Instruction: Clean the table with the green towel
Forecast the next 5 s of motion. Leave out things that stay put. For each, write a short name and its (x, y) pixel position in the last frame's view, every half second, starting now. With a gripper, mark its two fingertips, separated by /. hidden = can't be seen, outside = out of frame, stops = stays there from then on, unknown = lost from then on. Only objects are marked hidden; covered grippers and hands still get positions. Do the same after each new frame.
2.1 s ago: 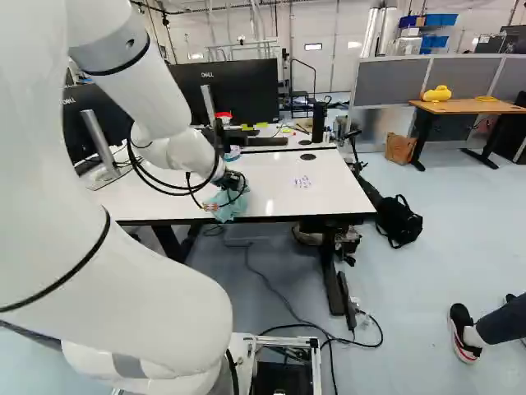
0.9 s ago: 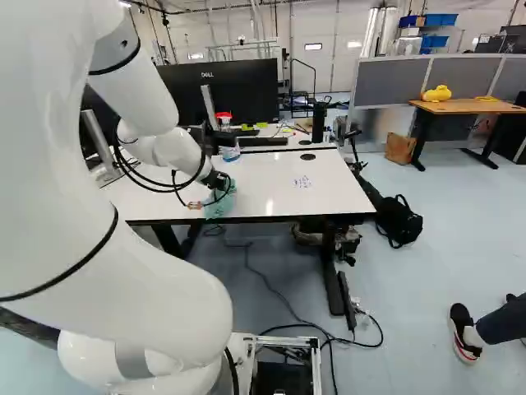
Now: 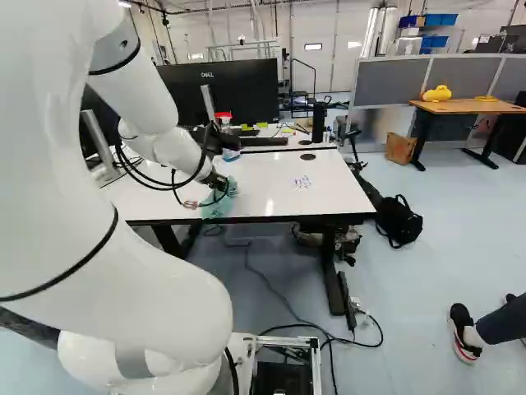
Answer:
green towel: (219, 197) (221, 193) (228, 189) (237, 186) (240, 187) (241, 188) (243, 190) (244, 193) (242, 195) (237, 193) (240, 188)
robot's right gripper: (223, 189)/(227, 190) (225, 184)/(229, 185) (233, 180)/(236, 181) (243, 178)/(246, 178) (244, 173)/(248, 173) (246, 179)/(250, 180) (251, 181)/(254, 182) (253, 185)/(257, 185) (250, 189)/(254, 189) (243, 185)/(247, 185) (249, 180)/(252, 180)

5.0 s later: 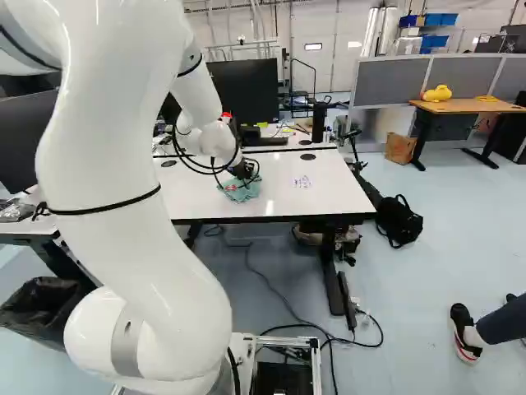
green towel: (240, 188) (249, 189) (247, 193) (244, 197) (237, 198) (230, 199) (224, 199) (221, 200) (233, 196) (246, 192) (258, 188)
robot's right gripper: (249, 180)/(252, 180) (258, 182)/(261, 182) (258, 188)/(262, 189) (254, 192)/(257, 192) (246, 186)/(250, 186) (233, 188)/(237, 188) (222, 193)/(227, 193) (223, 192)/(227, 192) (236, 184)/(240, 185) (250, 181)/(253, 182) (263, 178)/(267, 179)

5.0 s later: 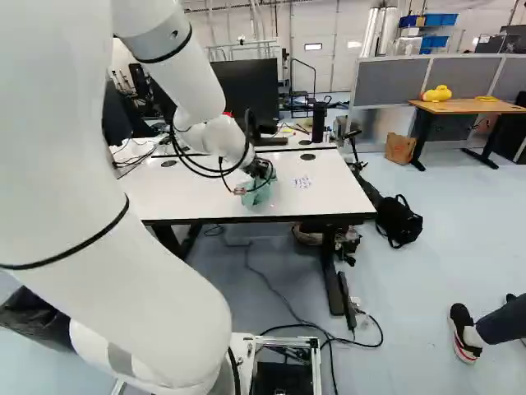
green towel: (258, 188) (271, 185) (283, 184) (292, 183) (293, 186) (291, 188) (289, 189) (286, 191) (287, 187) (290, 184) (298, 182)
robot's right gripper: (263, 178)/(267, 179) (276, 175)/(280, 176) (289, 174)/(292, 175) (300, 173)/(303, 174) (301, 178)/(304, 179) (301, 181)/(304, 181) (300, 183)/(303, 184) (292, 186)/(296, 187) (288, 182)/(292, 183) (298, 177)/(301, 178) (309, 176)/(312, 177)

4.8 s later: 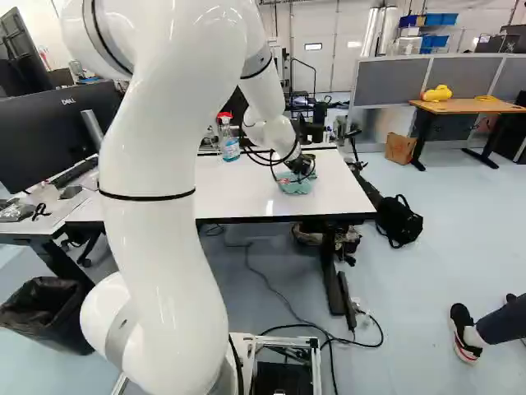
green towel: (295, 181) (302, 184) (299, 188) (290, 190) (285, 187) (288, 182) (294, 180) (296, 183) (299, 185) (295, 190) (288, 189)
robot's right gripper: (304, 176)/(307, 177) (312, 179)/(316, 180) (308, 185)/(312, 186) (298, 187)/(302, 188) (292, 181)/(295, 182) (295, 176)/(298, 176) (304, 173)/(307, 174) (308, 177)/(312, 178) (309, 183)/(313, 184) (305, 188)/(309, 189) (295, 185)/(299, 186)

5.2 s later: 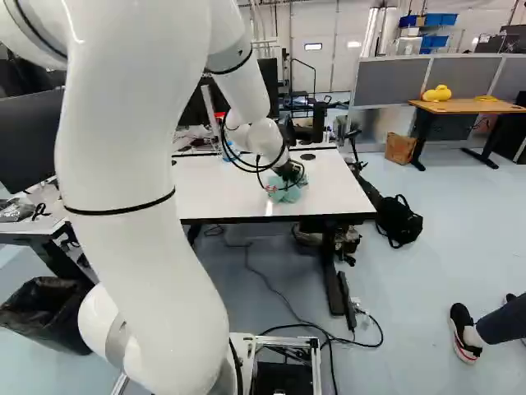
green towel: (286, 188) (283, 186) (277, 186) (269, 190) (268, 191) (268, 191) (275, 188) (283, 185) (292, 183) (299, 182) (301, 184)
robot's right gripper: (293, 182)/(297, 183) (291, 179)/(294, 180) (280, 177)/(283, 177) (271, 181)/(275, 182) (271, 181)/(275, 182) (272, 181)/(275, 182) (275, 180)/(279, 181) (287, 177)/(291, 178) (299, 174)/(303, 176) (309, 174)/(312, 175) (309, 177)/(313, 179)

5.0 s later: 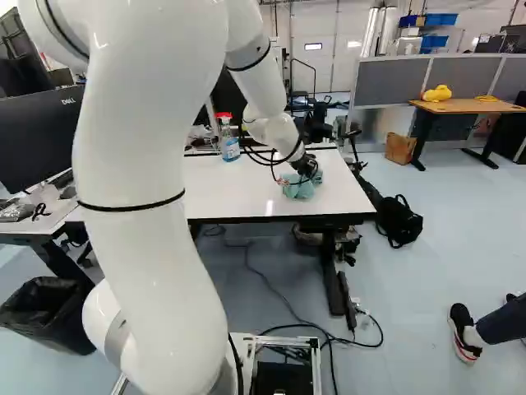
green towel: (301, 184) (301, 185) (301, 185) (298, 189) (293, 189) (288, 185) (291, 181) (295, 182) (295, 185) stops
robot's right gripper: (309, 177)/(313, 179) (309, 180)/(312, 181) (308, 181)/(312, 182) (309, 186)/(313, 188) (299, 185)/(302, 186) (294, 180)/(297, 181) (298, 175)/(301, 176) (309, 176)/(313, 177) (312, 182)/(316, 183) (304, 186)/(308, 187) (301, 182)/(304, 184)

